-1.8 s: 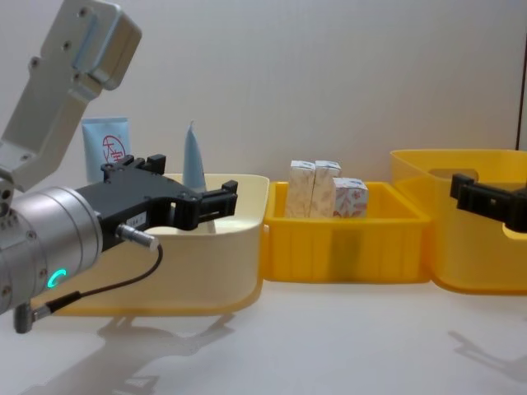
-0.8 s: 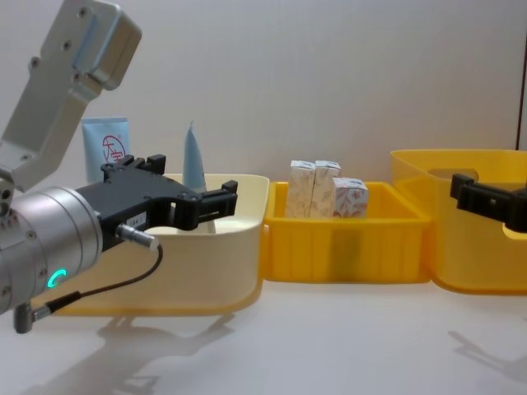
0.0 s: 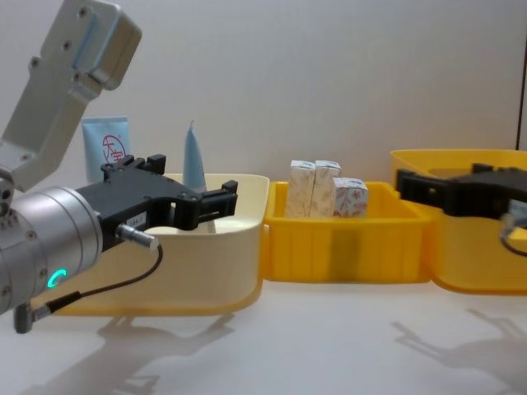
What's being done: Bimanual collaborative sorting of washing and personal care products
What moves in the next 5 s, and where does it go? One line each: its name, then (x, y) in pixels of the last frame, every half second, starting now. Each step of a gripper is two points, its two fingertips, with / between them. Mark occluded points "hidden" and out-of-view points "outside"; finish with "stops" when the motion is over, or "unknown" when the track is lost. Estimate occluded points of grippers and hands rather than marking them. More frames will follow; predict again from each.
red floral tissue pack: (348, 221) (348, 221) (348, 221) (348, 221) (348, 221) (348, 221) (347, 220) (345, 220) (343, 219) (340, 196) (355, 141)
right gripper: (401, 181)/(479, 173) (343, 189)/(403, 183) (325, 177)/(394, 172) (309, 169)/(386, 165) (304, 177)/(382, 174) (299, 185)/(378, 183) (303, 188)/(373, 187) (313, 190)/(366, 189) (323, 191)/(360, 191) (321, 168)/(358, 168) (333, 110)/(369, 110)

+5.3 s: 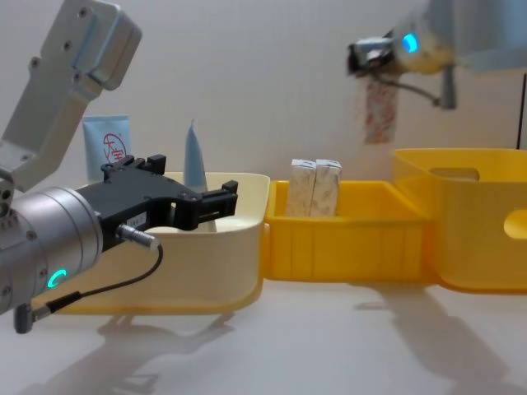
red floral tissue pack: (378, 95) (451, 83) (457, 177) (453, 220) stops
blue and white cleanser tube: (196, 201) (196, 201) (196, 201) (196, 201) (196, 201) (196, 201) (196, 201) (196, 201) (194, 200) (189, 200) (183, 199)
left gripper: (159, 162)/(231, 189) (159, 162)/(231, 189) (159, 162)/(231, 189) (159, 162)/(231, 189) (160, 160)/(231, 187) (156, 162)/(225, 187) (154, 164)/(221, 188) (157, 160)/(220, 183) (165, 159)/(219, 179) (175, 162)/(212, 174) (182, 165)/(204, 171)
right gripper: (354, 63)/(387, 63) (429, 58)/(462, 56) (437, 79)/(488, 77) (427, 95)/(486, 91) stops

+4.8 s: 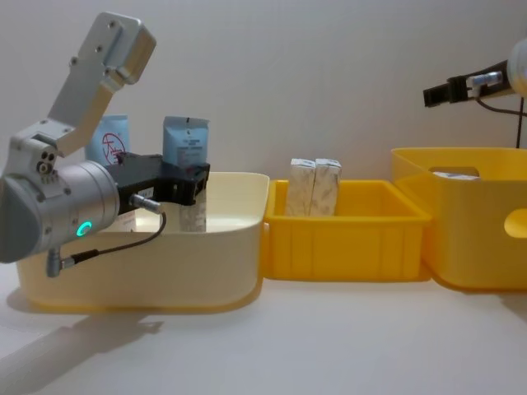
blue and white cleanser tube: (184, 199) (182, 199) (182, 199) (182, 197) (185, 185) (190, 160) (204, 113) (221, 81) (232, 67) (238, 57) (235, 54)
left gripper: (181, 165)/(204, 171) (184, 165)/(203, 170) (184, 165)/(203, 170) (185, 162)/(203, 168) (188, 148)/(206, 154) (194, 121)/(212, 127) (202, 76)/(221, 81) (213, 39)/(234, 42) (225, 22)/(246, 24) (232, 9)/(252, 10) (229, 7)/(250, 8)
right gripper: (427, 98)/(486, 94) (427, 98)/(486, 94) (427, 98)/(486, 94) (427, 98)/(486, 94) (427, 98)/(486, 94) (427, 98)/(486, 94) (424, 97)/(481, 92) (402, 92)/(451, 85) (369, 92)/(416, 81) (335, 99)/(383, 82) (305, 115)/(353, 92)

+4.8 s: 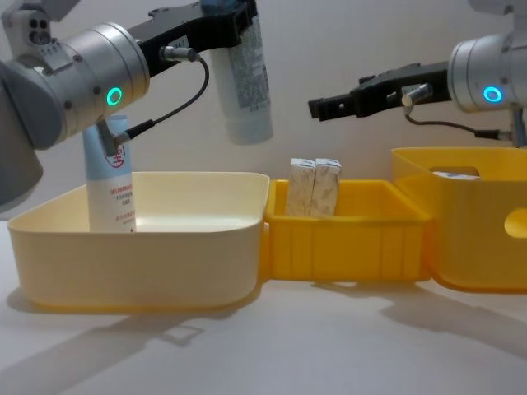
blue and white cleanser tube: (236, 53) (233, 57) (230, 62) (231, 62) (235, 58) (236, 59) (238, 62) (240, 62) (239, 62) (236, 59) (234, 59)
left gripper: (231, 5)/(251, 6) (227, 11)/(248, 12) (224, 16)/(244, 18) (223, 17)/(244, 19) (227, 12)/(248, 14) (229, 12)/(250, 14) (231, 16)/(250, 18) (232, 16)/(253, 18) (231, 14)/(252, 16) (229, 12)/(249, 13) (228, 11)/(248, 12)
right gripper: (313, 109)/(364, 86) (293, 124)/(338, 99) (272, 139)/(311, 112) (257, 151)/(292, 123) (251, 154)/(286, 125) (248, 148)/(285, 120) (242, 143)/(281, 116) (232, 136)/(268, 113) (216, 129)/(250, 106) (203, 125)/(232, 105) (204, 123)/(225, 107)

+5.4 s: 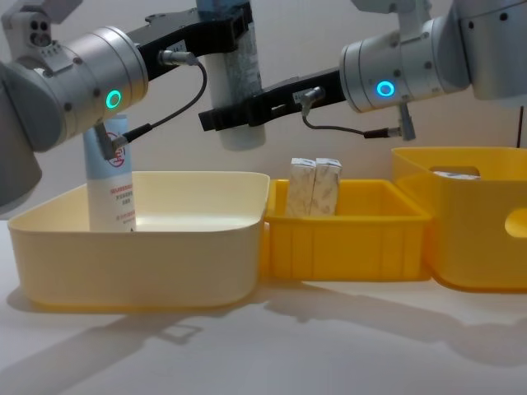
blue and white cleanser tube: (232, 58) (233, 58) (233, 57) (247, 54) (311, 43) (375, 32) (436, 27) (477, 53) (490, 97) (495, 171) (498, 230)
left gripper: (226, 10)/(247, 12) (217, 10)/(254, 12) (208, 9)/(262, 12) (200, 9)/(268, 11) stops
right gripper: (204, 121)/(219, 109) (205, 120)/(220, 109) (205, 119)/(220, 108) (219, 116)/(233, 104) (283, 102)/(297, 91) (347, 88)/(361, 79) (408, 82)/(422, 73) (456, 106)/(467, 95) (478, 132)/(492, 119) (489, 143)/(512, 128) (498, 152)/(525, 135)

